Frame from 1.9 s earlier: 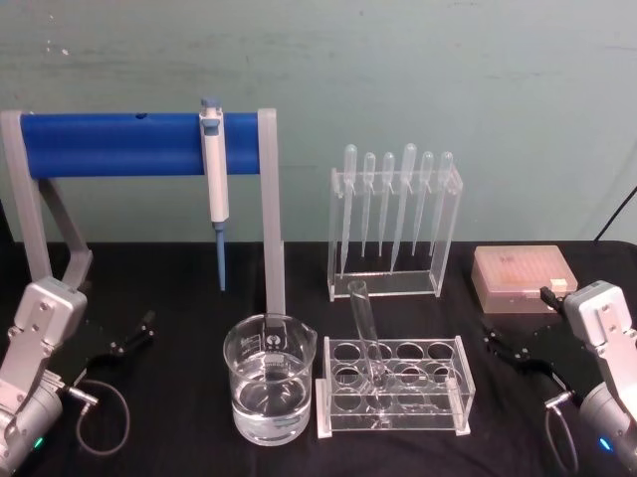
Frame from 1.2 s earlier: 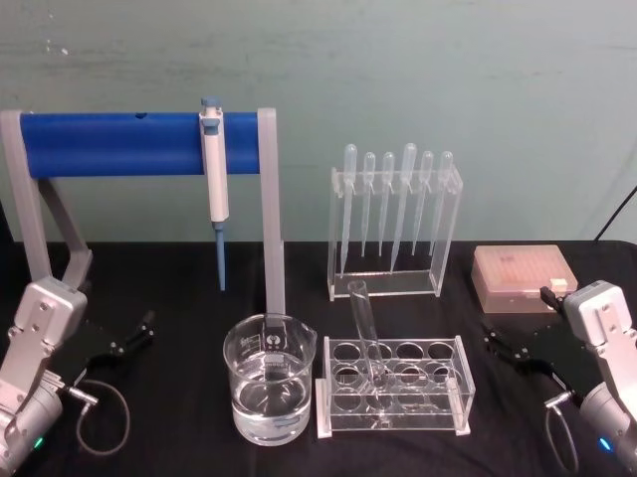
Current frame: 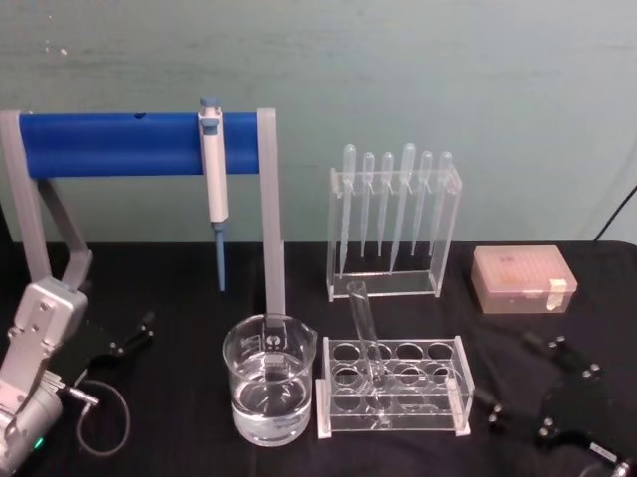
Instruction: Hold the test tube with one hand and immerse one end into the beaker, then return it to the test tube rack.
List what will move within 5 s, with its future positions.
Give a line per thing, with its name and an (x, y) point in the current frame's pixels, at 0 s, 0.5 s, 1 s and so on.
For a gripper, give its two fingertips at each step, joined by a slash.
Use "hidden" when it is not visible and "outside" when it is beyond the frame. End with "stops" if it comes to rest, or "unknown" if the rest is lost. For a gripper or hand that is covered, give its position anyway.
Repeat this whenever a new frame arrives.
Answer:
glass test tube: (370, 349) (370, 349) (370, 349) (370, 349) (370, 349) (377, 322) (390, 284) (400, 253) stops
robot's right gripper: (483, 390)/(531, 338) (395, 391)/(430, 334) (353, 351)/(388, 302) (337, 339)/(369, 298) (345, 328)/(360, 310) (355, 304)/(365, 293) (381, 237)/(393, 227) (385, 224)/(397, 213) stops

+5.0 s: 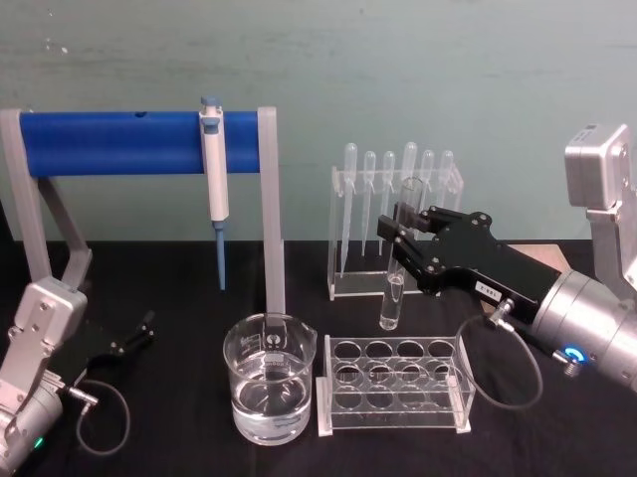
glass test tube: (400, 253) (400, 253) (400, 253) (400, 253) (396, 253) (376, 263) (330, 287) (284, 311) (268, 327) (271, 337) (274, 345)
robot's right gripper: (384, 225)/(396, 215) (384, 225)/(396, 215) (384, 225)/(396, 215) (384, 225)/(396, 215) (384, 225)/(396, 215) (341, 228)/(352, 216) (248, 241)/(260, 228) (241, 286)/(253, 273) (253, 305)/(264, 293) (255, 319)/(266, 307) (258, 323)/(268, 311)

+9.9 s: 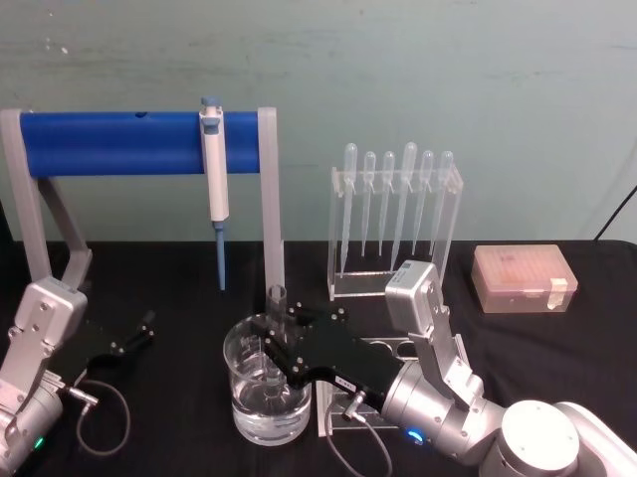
glass test tube: (274, 345) (274, 345) (274, 345) (274, 345) (274, 345) (274, 345) (274, 345) (274, 344) (272, 310) (297, 260) (360, 256)
robot's right gripper: (257, 322)/(267, 311) (257, 322)/(267, 311) (257, 322)/(267, 311) (257, 322)/(267, 311) (257, 322)/(267, 311) (257, 322)/(267, 311) (257, 322)/(267, 311) (257, 322)/(267, 311) (256, 294)/(267, 282) (260, 227)/(272, 213) (352, 227)/(365, 214)

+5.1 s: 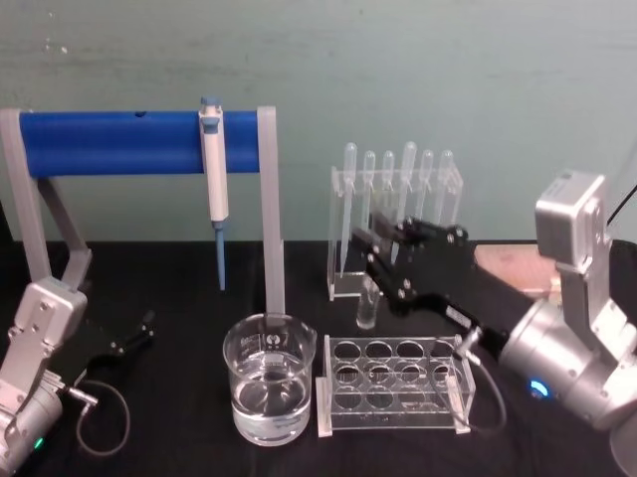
glass test tube: (375, 261) (385, 296) (386, 304) (386, 307) (386, 305) (393, 317) (392, 317) (386, 329) (384, 343) (385, 350) (392, 353)
robot's right gripper: (358, 237)/(371, 225) (368, 270)/(381, 259) (369, 279)/(382, 269) (369, 280)/(382, 269) (369, 278)/(382, 267) (377, 291)/(390, 281) (377, 292)/(390, 282) (372, 302)/(384, 292) (370, 317)/(382, 307) (365, 327)/(384, 312) (371, 314)/(416, 282)

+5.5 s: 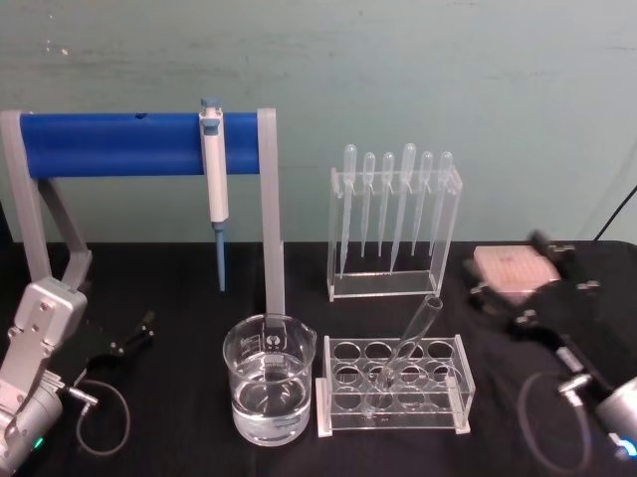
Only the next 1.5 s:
robot's right gripper: (468, 267)/(532, 238) (540, 303)/(610, 285) (529, 334)/(597, 313) (527, 335)/(595, 314)

